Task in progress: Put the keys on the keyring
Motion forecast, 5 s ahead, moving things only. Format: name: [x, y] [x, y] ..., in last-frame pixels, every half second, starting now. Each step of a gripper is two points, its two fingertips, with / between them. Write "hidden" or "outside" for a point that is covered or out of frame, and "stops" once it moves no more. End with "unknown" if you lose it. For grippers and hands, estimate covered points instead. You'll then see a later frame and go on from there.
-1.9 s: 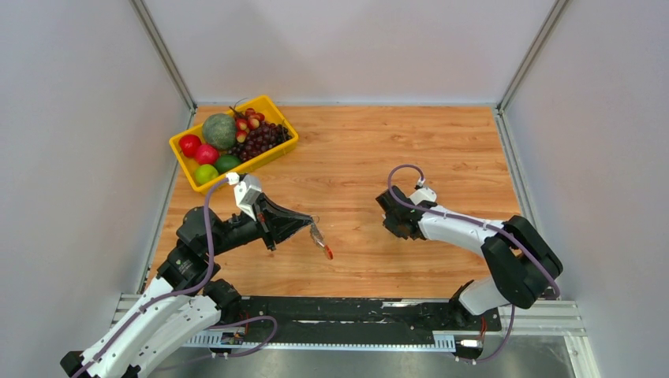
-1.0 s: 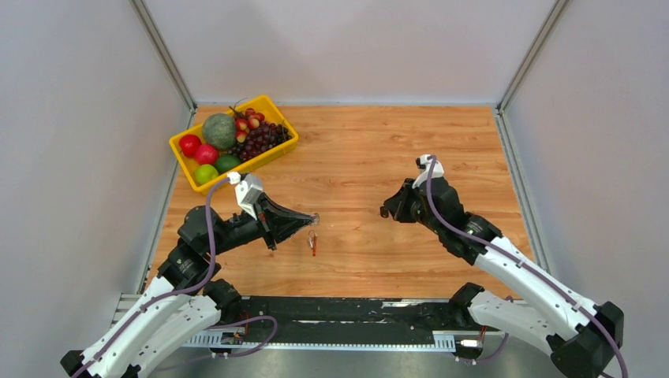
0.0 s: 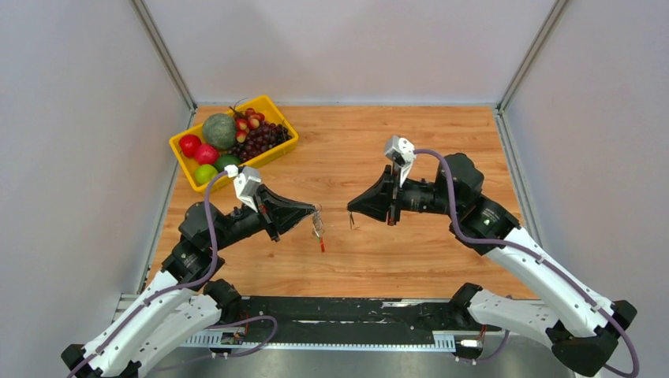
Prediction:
metal keyring with red tag: [319, 228] [316, 231] [319, 249] [313, 245] [302, 233] [296, 227] [301, 226] [301, 226] [299, 229] [296, 234] [289, 239]
dark-headed key: [351, 218] [337, 217] [338, 225] [335, 234] [315, 225] [304, 216] [304, 212] [303, 214] [302, 217] [300, 219] [299, 227]
robot's left gripper: [314, 207]/[314, 207] [309, 212]/[309, 212] [310, 233]/[310, 233] [306, 224]/[306, 224] [293, 208]/[293, 208] [293, 205]/[293, 205] [294, 204]/[294, 204] [290, 206]/[290, 206] [288, 211]/[288, 211] [287, 213]/[287, 213] [288, 216]/[288, 216]
robot's right gripper: [348, 205]/[348, 205] [333, 206]/[333, 206] [335, 213]/[335, 213] [329, 224]/[329, 224] [309, 215]/[309, 215] [300, 204]/[300, 204] [300, 199]/[300, 199] [300, 199]/[300, 199] [299, 203]/[300, 201] [313, 213]/[318, 198] [313, 220]/[315, 199]

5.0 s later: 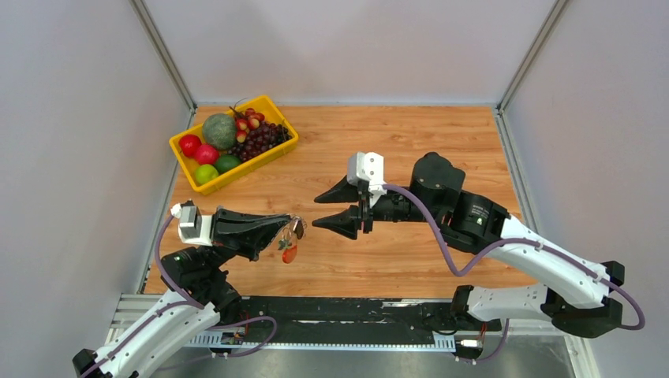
metal keyring with red tag: [289, 239] [289, 242] [288, 243] [285, 245] [287, 245] [297, 247] [318, 262] [317, 275] [314, 280] stops
dark-headed key: [299, 228] [298, 230] [294, 233] [293, 234] [294, 235] [300, 237] [323, 254] [327, 269] [322, 269] stops
robot's left gripper: [288, 216]/[288, 216] [287, 219]/[287, 219] [283, 220]/[283, 220] [282, 221]/[282, 221] [280, 221]/[280, 221] [291, 220]/[290, 242] [296, 223]/[298, 243] [306, 237]/[307, 255] [308, 242]/[308, 259] [310, 246]/[310, 258] [311, 249]/[311, 256]
robot's right gripper: [312, 221]/[315, 200] [301, 235]/[301, 214] [291, 227]/[292, 212] [289, 223]/[289, 215] [287, 223]/[287, 223] [296, 223]/[296, 223] [319, 244]/[319, 244] [324, 260]/[324, 260] [319, 263]/[319, 263] [315, 258]/[315, 258] [314, 257]/[314, 257]

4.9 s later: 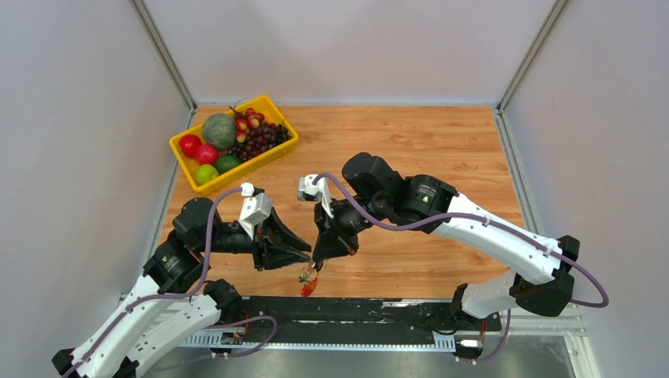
metal keyring with red tag: [310, 276] [313, 276] [314, 274] [308, 263] [308, 243] [308, 231] [307, 228] [305, 227] [302, 227] [302, 231] [303, 236]
dark-headed key: [319, 266] [318, 266] [318, 265] [314, 254] [313, 234] [313, 221] [310, 217] [307, 216] [306, 219] [308, 225] [309, 232]
robot's left gripper: [311, 249]/[311, 257] [312, 254]/[312, 254] [313, 253]/[313, 253] [309, 244]/[309, 244] [307, 221]/[307, 221] [305, 210]/[305, 210] [303, 207]/[303, 207] [300, 206]/[300, 206] [297, 208]/[297, 208] stops
robot's right gripper: [314, 258]/[314, 258] [314, 257]/[314, 257] [314, 259]/[315, 251] [325, 240]/[326, 226] [314, 223]/[318, 214] [306, 207]/[311, 201] [305, 203]/[309, 199] [304, 205]/[305, 203] [307, 204]/[307, 204] [308, 208]/[308, 208] [305, 217]/[305, 217]

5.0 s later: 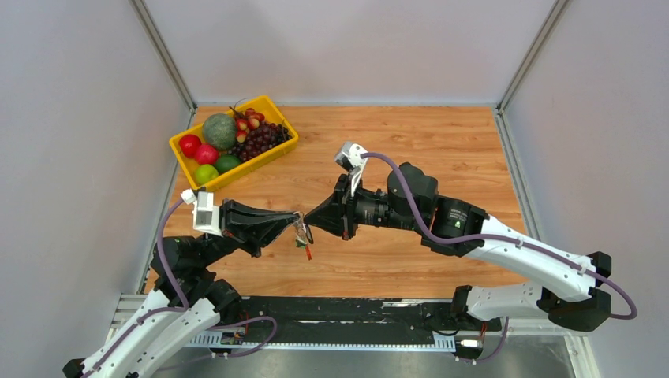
metal keyring with red tag: [303, 236] [296, 240] [294, 241] [287, 245] [283, 247] [285, 247] [286, 249] [295, 251] [303, 265] [302, 281] [304, 279]
dark-headed key: [309, 233] [302, 229] [298, 230] [293, 234] [290, 238] [291, 239] [293, 240] [301, 240] [312, 256] [311, 270] [312, 269]
robot's left gripper: [296, 213]/[296, 213] [290, 216]/[290, 216] [285, 218]/[285, 218] [282, 220]/[282, 220] [281, 222]/[281, 222] [282, 223]/[282, 223] [281, 223]/[281, 223] [286, 223]/[285, 241] [289, 229]/[290, 248] [302, 239]/[303, 257] [301, 249]/[300, 265]
robot's right gripper: [304, 218]/[304, 218] [310, 227]/[316, 215] [311, 219]/[313, 207] [298, 234]/[298, 222] [294, 232]/[293, 222] [288, 230]/[288, 220] [286, 227]/[286, 227] [294, 229]/[294, 229] [308, 247]/[308, 247] [306, 264]/[306, 264] [306, 261]/[306, 261]

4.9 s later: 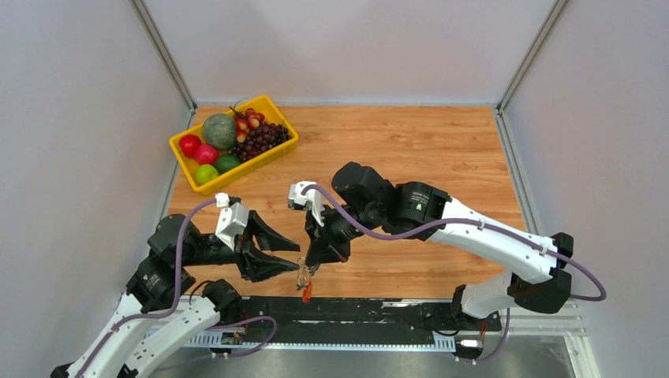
metal keyring with red tag: [304, 279] [302, 280] [302, 281] [303, 282] [302, 279] [304, 275] [299, 264] [296, 249] [293, 243] [284, 240] [281, 239]
dark-headed key: [313, 269] [312, 269] [311, 270] [311, 270] [311, 268] [309, 263] [305, 252] [300, 237] [298, 231] [297, 229] [289, 229]
robot's left gripper: [300, 247]/[299, 265] [302, 251]/[302, 264] [304, 253]/[303, 262] [304, 252]/[304, 261] [304, 256]/[304, 257] [303, 254]/[303, 254] [298, 242]/[298, 242] [292, 223]/[292, 223] [288, 217]/[288, 217] [281, 213]/[281, 213] [279, 210]/[279, 210]
robot's right gripper: [307, 262]/[307, 262] [306, 262]/[306, 262] [305, 261]/[305, 261] [305, 261]/[305, 261] [306, 261]/[306, 261] [308, 257]/[310, 244] [312, 239]/[316, 224] [303, 232]/[307, 219] [298, 221]/[300, 213] [294, 216]/[295, 211] [285, 221]/[286, 217]

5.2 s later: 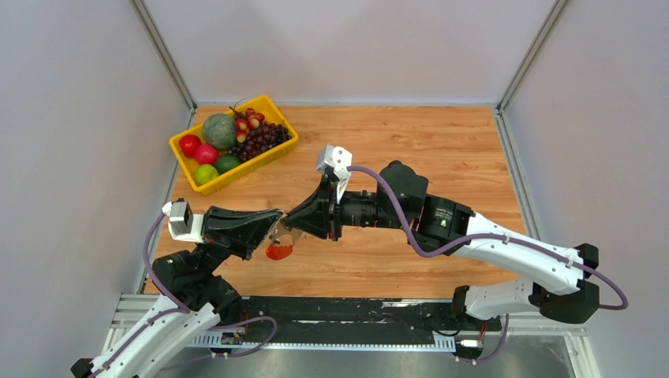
metal keyring with red tag: [281, 238] [280, 238] [282, 239] [294, 243] [309, 252] [311, 273] [311, 282] stops
dark-headed key: [286, 229] [285, 227] [287, 228] [298, 234] [313, 243] [318, 264] [321, 270] stops
robot's left gripper: [279, 210]/[279, 210] [278, 210]/[278, 210] [278, 209]/[278, 209] [291, 210]/[292, 220] [290, 217]/[293, 237] [304, 233]/[302, 257] [306, 247]/[302, 269] [307, 250]/[304, 265] [307, 251]/[305, 262] [308, 251]/[307, 259] [309, 251]/[308, 257]
robot's right gripper: [285, 221]/[286, 217] [282, 218]/[282, 217] [281, 217]/[281, 217] [300, 224]/[300, 224] [312, 235]/[312, 235] [312, 256]/[312, 256] [311, 264]/[311, 264] stops

